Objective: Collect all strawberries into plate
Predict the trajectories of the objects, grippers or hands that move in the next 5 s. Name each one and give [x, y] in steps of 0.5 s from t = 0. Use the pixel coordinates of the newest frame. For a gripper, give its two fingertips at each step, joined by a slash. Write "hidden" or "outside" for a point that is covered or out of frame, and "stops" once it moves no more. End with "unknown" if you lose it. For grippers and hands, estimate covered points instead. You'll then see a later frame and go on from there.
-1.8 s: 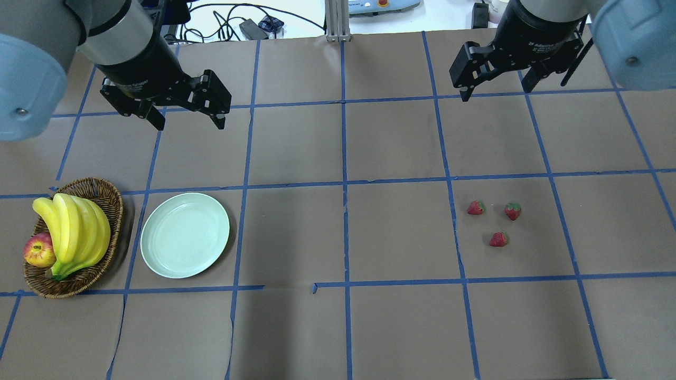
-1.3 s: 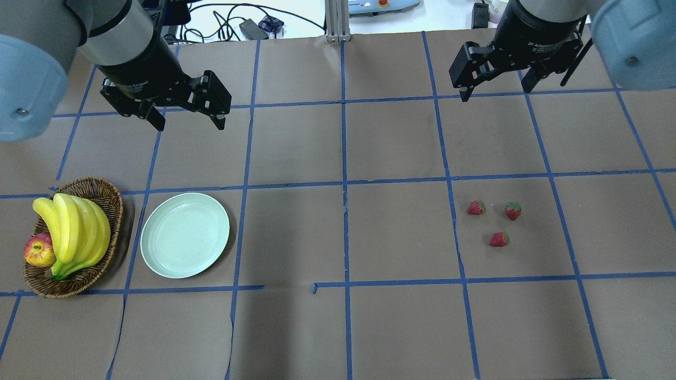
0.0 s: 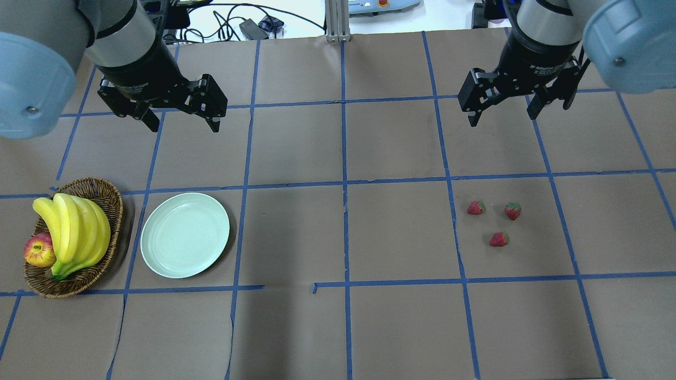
red strawberry: [512, 211] [512, 211] [512, 211] [512, 211] [512, 211] [516, 203] [482, 173] [414, 173] [357, 200] [337, 210] [338, 211]
robot's right gripper: [476, 122]/[530, 117] [513, 136]/[562, 139] [505, 169]/[547, 174] [494, 206]/[534, 211] [497, 210]/[532, 212] [507, 208]/[521, 209] [494, 162]/[508, 165] [408, 169]/[422, 172] [335, 200]/[348, 203] [329, 207]/[343, 210] [329, 183]/[366, 192]

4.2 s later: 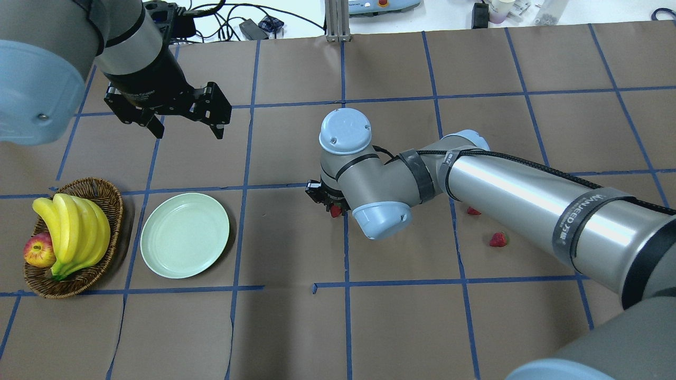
red strawberry: [476, 208] [476, 208] [476, 208] [476, 208] [476, 208] [476, 208] [474, 196] [434, 186] [388, 193] [341, 206] [305, 217]
robot's right gripper: [330, 206]/[343, 209] [325, 201]/[347, 207] [355, 178]/[393, 186] [438, 182]/[477, 183] [461, 198]/[499, 198] [461, 212]/[495, 211] [466, 203]/[480, 202] [416, 184]/[430, 186] [341, 189]/[356, 192] [302, 210]/[316, 212] [293, 218]/[316, 221]

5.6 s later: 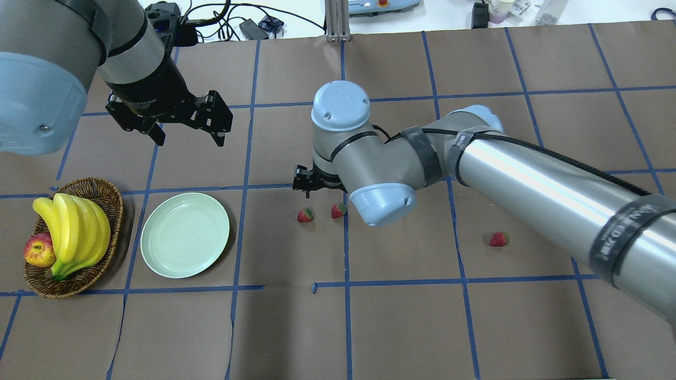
red strawberry: [499, 240] [499, 240] [499, 240] [499, 240] [499, 240] [498, 236] [477, 204] [412, 199] [363, 203] [322, 208] [281, 213]
robot's right gripper: [308, 194]/[348, 198] [395, 186]/[435, 187] [465, 213]/[505, 210] [473, 234]/[511, 229] [478, 239]/[509, 234] [487, 238]/[503, 236] [471, 207]/[487, 205] [401, 194]/[417, 195] [318, 199]/[334, 201] [278, 203]/[294, 205] [270, 213]/[285, 214]

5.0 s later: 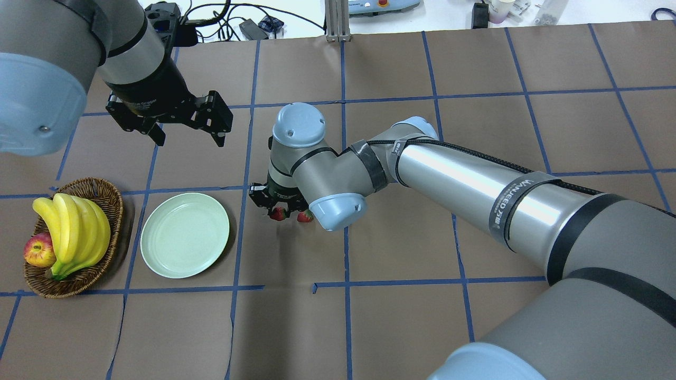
robot's left gripper: [165, 142]/[220, 141] [165, 142]/[220, 142] [165, 141]/[220, 141] [163, 138]/[219, 138] [163, 138]/[219, 138] [162, 136]/[218, 136] [164, 138]/[219, 138] [204, 156]/[252, 154] [246, 203]/[283, 202] [253, 221]/[285, 221] [260, 216]/[281, 216]
robot's right gripper: [269, 213]/[285, 215] [256, 205]/[293, 210] [271, 192]/[312, 198] [342, 154]/[386, 160] [422, 110]/[472, 112] [445, 101]/[500, 99] stops

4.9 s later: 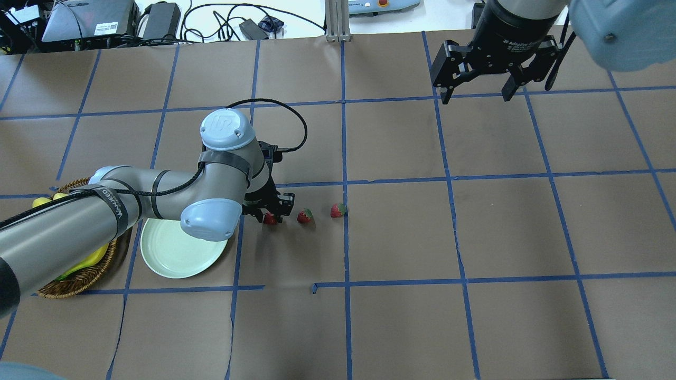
red strawberry: [305, 216] [305, 216] [305, 216] [305, 216] [305, 216] [305, 216] [305, 216] [294, 211] [247, 205] [200, 213] [196, 226]
red strawberry: [270, 217] [261, 201] [223, 211] [212, 230] [210, 243] stops
robot's left gripper: [260, 219]/[281, 219] [258, 204]/[272, 205] [218, 205]/[233, 207] [202, 237]/[217, 239] [209, 206]/[244, 205] [264, 203]/[296, 201] [289, 213]/[316, 210] [294, 208]/[306, 208] [241, 196]/[254, 197] [190, 222]/[204, 223] [199, 211]/[234, 212]

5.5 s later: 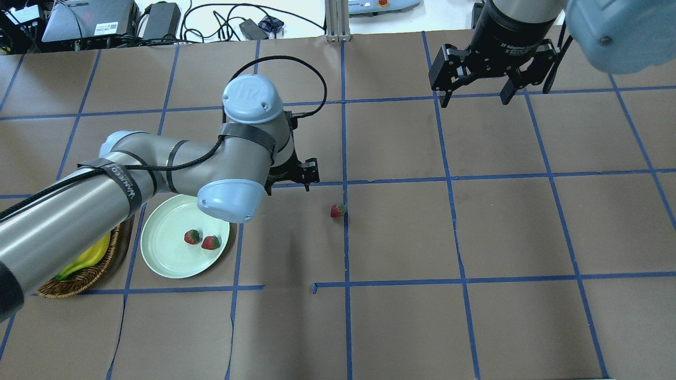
red strawberry: [338, 211] [338, 211] [338, 211] [339, 211] [328, 207] [255, 203] [209, 231] [165, 261] [175, 261] [186, 261] [194, 261]
robot's left gripper: [267, 191]/[302, 187] [314, 198]/[346, 193] [322, 203]/[350, 199] [329, 204]/[346, 201] [326, 198]/[335, 197] [257, 193]/[267, 194] [185, 222]/[194, 223] [158, 242]/[169, 244] [175, 195]/[217, 199] [201, 141]/[252, 142] [170, 115]/[226, 112]

